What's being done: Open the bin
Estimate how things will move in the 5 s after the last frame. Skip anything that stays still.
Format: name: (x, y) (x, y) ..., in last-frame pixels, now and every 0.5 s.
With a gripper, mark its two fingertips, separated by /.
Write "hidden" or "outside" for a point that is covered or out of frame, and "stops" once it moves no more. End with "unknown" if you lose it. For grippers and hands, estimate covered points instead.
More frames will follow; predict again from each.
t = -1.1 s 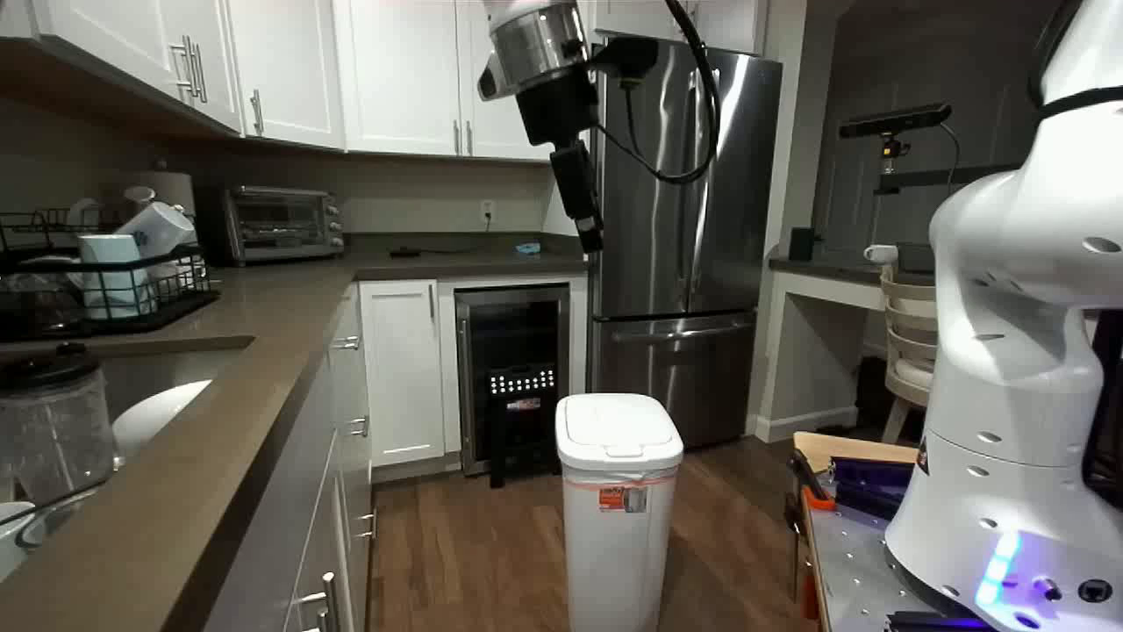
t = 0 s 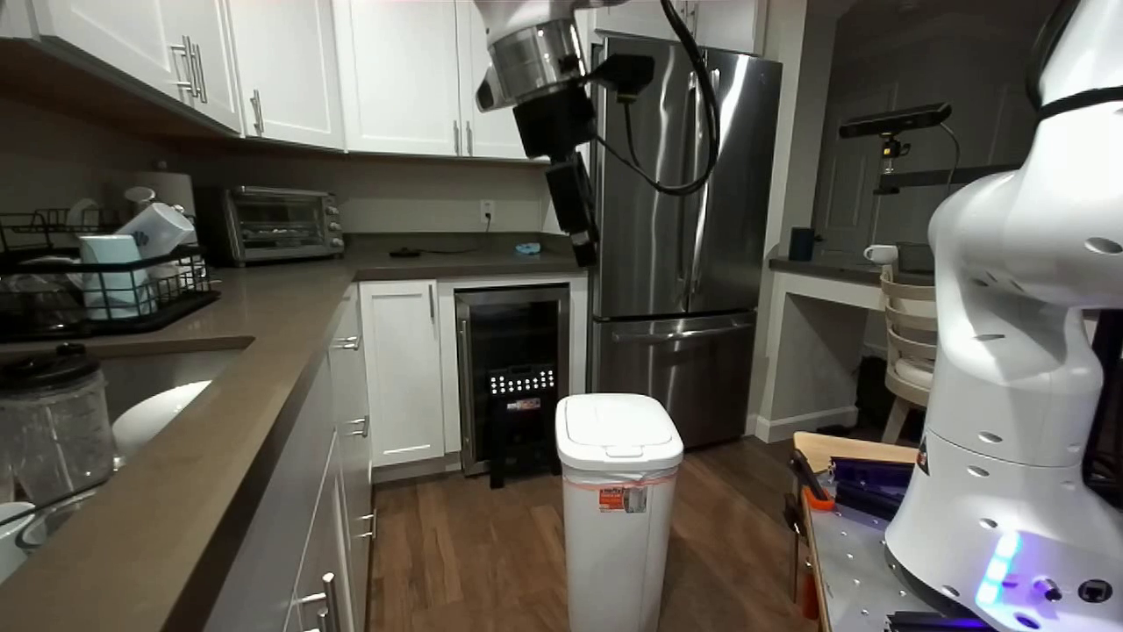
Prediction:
gripper: (592, 242)/(588, 263) (549, 365)/(521, 405) (506, 390)/(464, 426) (511, 350)/(470, 374) (560, 352)/(523, 369) (596, 363)/(562, 376) (598, 373)/(563, 390) (625, 357)/(591, 376) (639, 353)/(605, 371) (642, 375)/(610, 393) (638, 408)/(609, 423)

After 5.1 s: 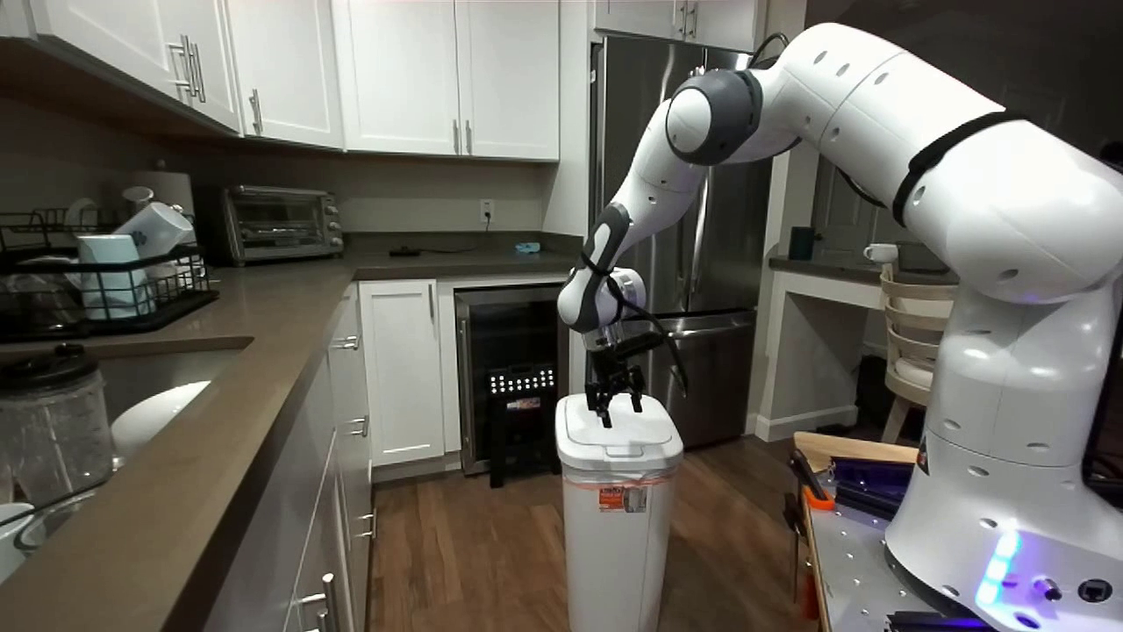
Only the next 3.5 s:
white bin lid: (618, 421) (618, 421) (618, 421) (618, 421) (615, 400) (612, 368) (611, 358) (611, 358)
gripper: (639, 412)/(610, 427) (648, 427)/(624, 442) (635, 445)/(613, 462) (622, 440)/(605, 458) (632, 451)/(615, 468) (625, 454)/(609, 472) (605, 427)/(589, 447) (602, 395)/(581, 415)

